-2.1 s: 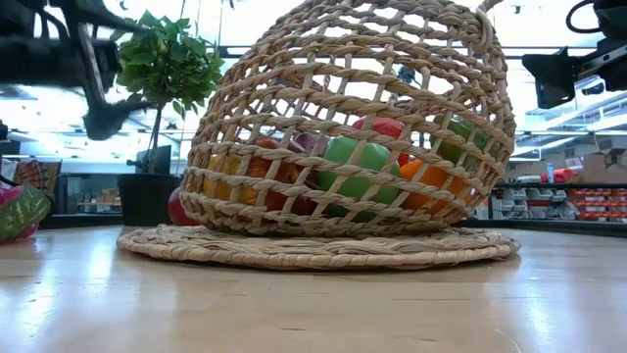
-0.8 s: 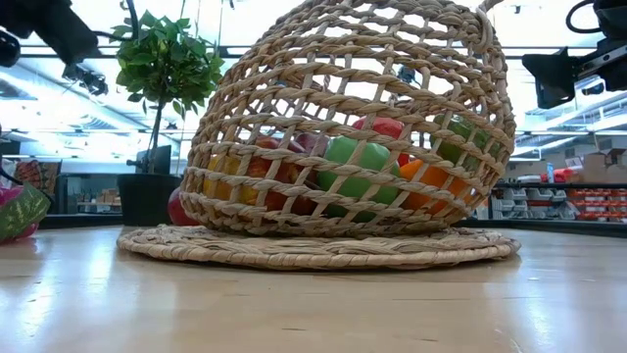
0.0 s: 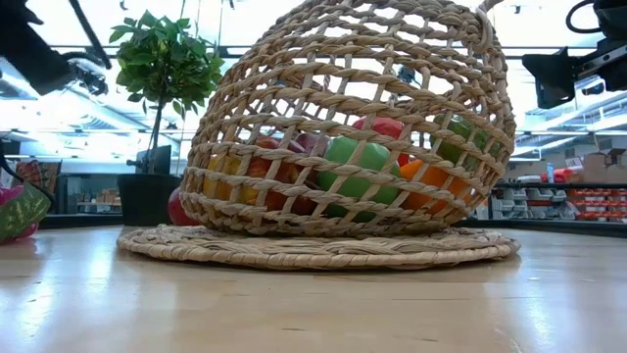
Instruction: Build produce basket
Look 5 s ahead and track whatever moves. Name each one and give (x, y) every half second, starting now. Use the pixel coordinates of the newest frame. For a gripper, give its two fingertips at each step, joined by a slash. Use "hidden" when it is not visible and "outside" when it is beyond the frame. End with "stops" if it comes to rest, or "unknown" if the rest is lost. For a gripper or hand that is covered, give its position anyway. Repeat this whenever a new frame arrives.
robot's left gripper: outside outside outside outside (52, 65)/(20, 40) outside outside outside outside outside outside

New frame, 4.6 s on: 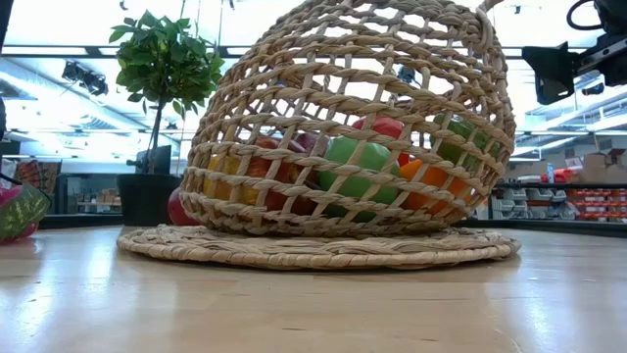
green pear: hidden hidden hidden hidden hidden hidden hidden (380, 80) (375, 93) (396, 109) (441, 127)
robot's left gripper: outside outside outside outside outside outside outside (343, 93)/(362, 78) (339, 105)/(358, 91) (315, 121)/(336, 109) (322, 106)/(345, 86)

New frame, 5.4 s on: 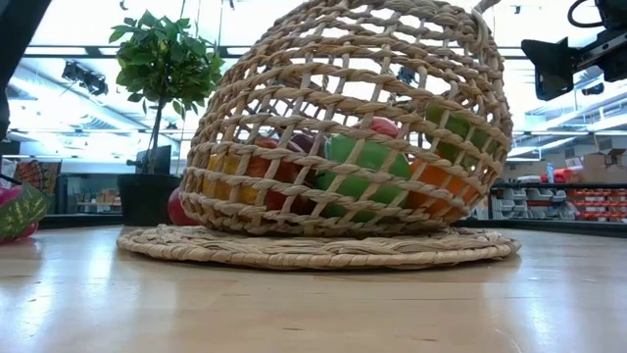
robot's left gripper: (353, 5)/outside (290, 30)/(305, 20) (253, 127)/(269, 125) (230, 167)/(245, 169) (216, 154)/(230, 151) (191, 163)/(211, 159) (183, 180)/(215, 177) (188, 195)/(218, 196) (190, 201)/(220, 199) (189, 189)/(213, 183) (189, 193)/(219, 184)

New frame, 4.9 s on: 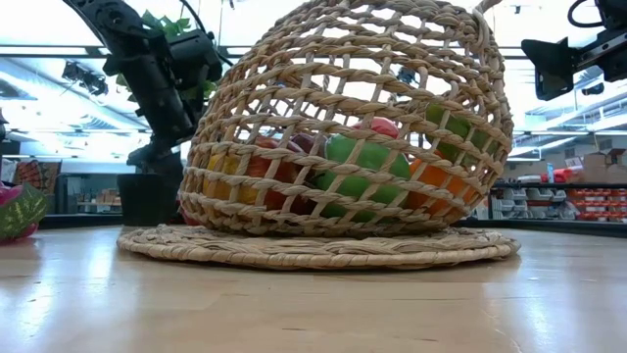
dark red apple: (199, 206) (201, 206) (201, 206) (199, 206) (197, 206) (200, 161) (203, 116) hidden hidden hidden hidden
robot's left gripper: (189, 193)/(217, 184) (193, 185)/(224, 175) (211, 172)/(235, 167) (203, 202)/(228, 200) (193, 209)/(216, 205) (167, 192)/(191, 183) (203, 135)/(228, 102) (237, 27)/outside outside outside outside

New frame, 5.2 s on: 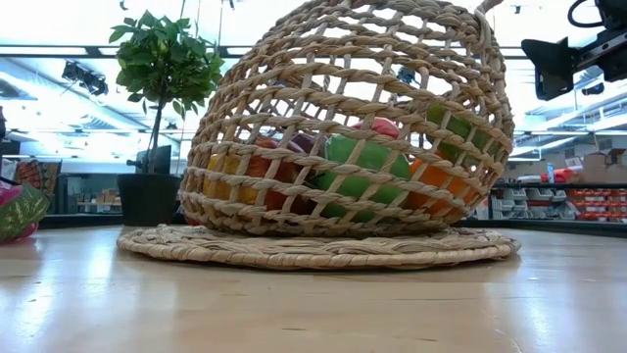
dark red apple: hidden hidden hidden hidden hidden hidden (377, 65) (339, 113) (324, 123) (315, 129) (315, 129)
robot's left gripper: outside outside outside outside outside outside (395, 50)/(382, 69) (359, 107)/(360, 109) (360, 64)/(386, 52) (321, 41)/(350, 30) (287, 140)/(316, 138)

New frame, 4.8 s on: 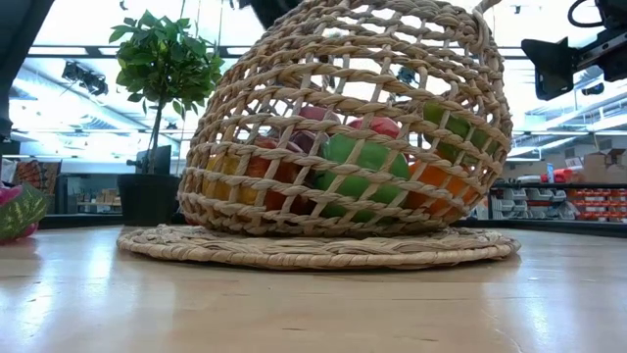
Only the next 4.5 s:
robot's left gripper: (304, 100)/(334, 92) (248, 174)/(265, 187) (223, 181)/(210, 201) (208, 176)/(182, 191) (208, 187)/(179, 198) (203, 199)/(173, 208) (204, 205)/(174, 214) (202, 205)/(178, 212) (225, 192)/(205, 202) (288, 113)/(284, 129)

